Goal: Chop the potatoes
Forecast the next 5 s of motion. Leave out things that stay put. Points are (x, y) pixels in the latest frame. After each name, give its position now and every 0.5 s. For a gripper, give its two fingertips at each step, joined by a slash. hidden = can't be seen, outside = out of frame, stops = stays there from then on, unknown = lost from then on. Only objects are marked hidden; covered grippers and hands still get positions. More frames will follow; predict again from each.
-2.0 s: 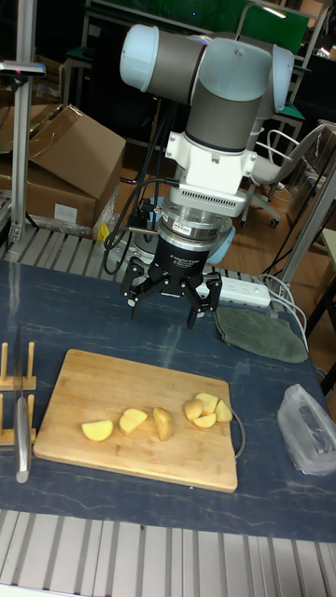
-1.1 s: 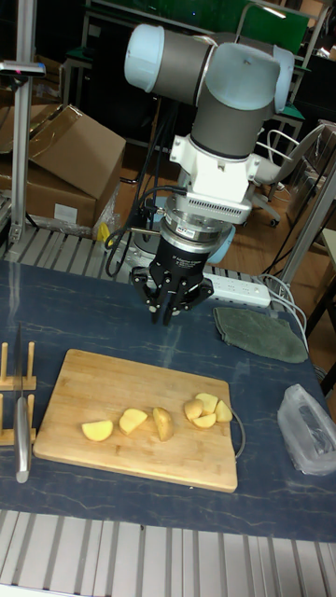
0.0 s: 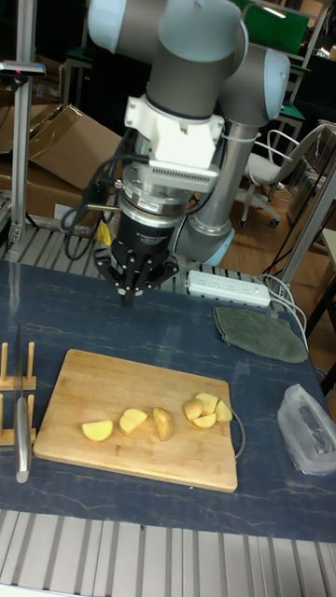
black two-finger gripper: (124, 307)/(129, 308) (128, 306)/(134, 307) (135, 305)/(140, 306) (144, 302)/(149, 303) (150, 300)/(155, 301) (152, 301)/(158, 302) (153, 305)/(158, 306) (138, 307)/(143, 308) (113, 310)/(119, 310) (91, 313)/(97, 313) (73, 316)/(78, 317)

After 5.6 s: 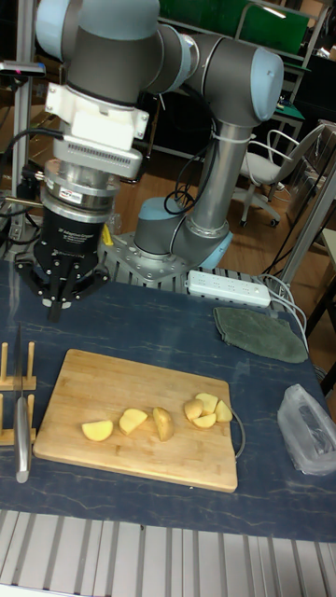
black two-finger gripper: (51, 321)/(56, 322) (37, 334)/(42, 335) (23, 347)/(29, 348) (15, 355)/(24, 356) (12, 360)/(26, 361) (10, 366)/(28, 366) (9, 371)/(30, 371) (9, 376)/(30, 375) (10, 380)/(29, 379) (12, 381)/(25, 380) (14, 381)/(21, 381)

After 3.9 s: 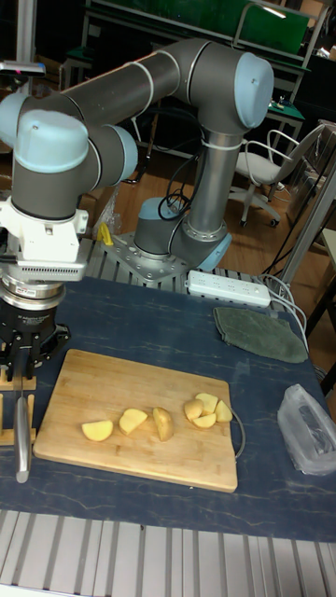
steel kitchen knife: (22, 405) (22, 405) (22, 405) (23, 400) (25, 392) (44, 382) (53, 381) (52, 387) (63, 390) (77, 392) (84, 394)
black two-finger gripper: (9, 380)/(30, 379) (11, 381)/(26, 380) (13, 381)/(22, 381) (16, 376)/(22, 376) (18, 367)/(24, 367) (41, 357)/(47, 358) (53, 357)/(59, 357) (56, 363)/(61, 364) (63, 366)/(69, 367) (71, 369)/(77, 369) (78, 370)/(84, 370)

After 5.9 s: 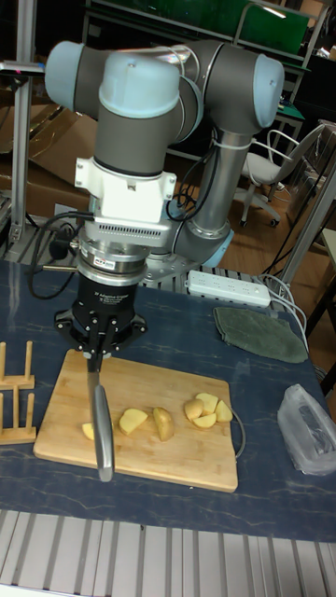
steel kitchen knife: (98, 396) (102, 402) (122, 409) (153, 416) (187, 422) (199, 424) (194, 423) (189, 422) (187, 421) (186, 419) (185, 416)
black two-finger gripper: (91, 372)/(97, 372) (97, 379)/(103, 380) (117, 385)/(123, 385) (147, 389)/(153, 390) (180, 396)/(185, 397) (191, 400)/(197, 400) (185, 402)/(190, 401) (179, 403)/(184, 402) (176, 403)/(181, 402) (176, 401)/(180, 400) (175, 399)/(180, 398)

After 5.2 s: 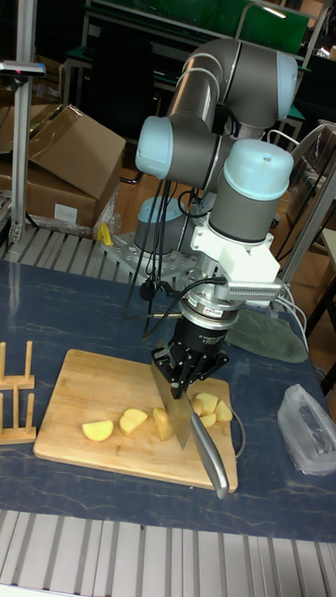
steel kitchen knife: (185, 416) (184, 414) (184, 416) (184, 418) (184, 420) (183, 422) (183, 425) (182, 428) (180, 428) (178, 423) (180, 416)
potato wedge with brown skin: (163, 424) (163, 424) (163, 424) (163, 424) (163, 424) (163, 424) (163, 424) (163, 424) (162, 425) (158, 426) (156, 427)
black two-finger gripper: (175, 398)/(180, 398) (174, 397)/(178, 397) (174, 399)/(178, 398) (174, 401)/(178, 400) (174, 403)/(178, 402) (173, 406)/(178, 405) (172, 408)/(177, 408) (171, 411)/(176, 411) (170, 411)/(175, 410) (168, 406)/(172, 405) (170, 398)/(175, 398)

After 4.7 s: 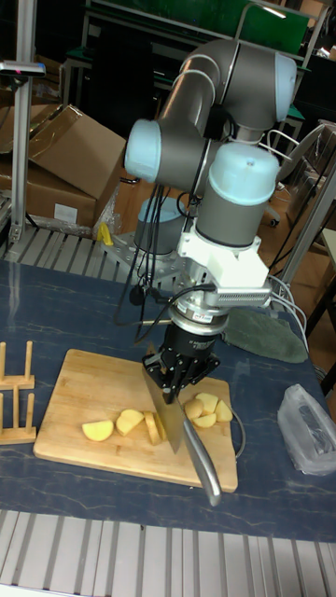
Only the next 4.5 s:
steel kitchen knife: (177, 421) (182, 413) (190, 410) (203, 413) (205, 421) (207, 428) (206, 433) (200, 435) (197, 435) (196, 434)
black two-finger gripper: (167, 403)/(172, 403) (172, 395)/(177, 395) (181, 390)/(186, 390) (194, 392)/(198, 391) (196, 399)/(201, 398) (198, 406)/(203, 405) (197, 410)/(202, 410) (190, 412)/(195, 411) (188, 412)/(193, 411) (186, 412)/(192, 411)

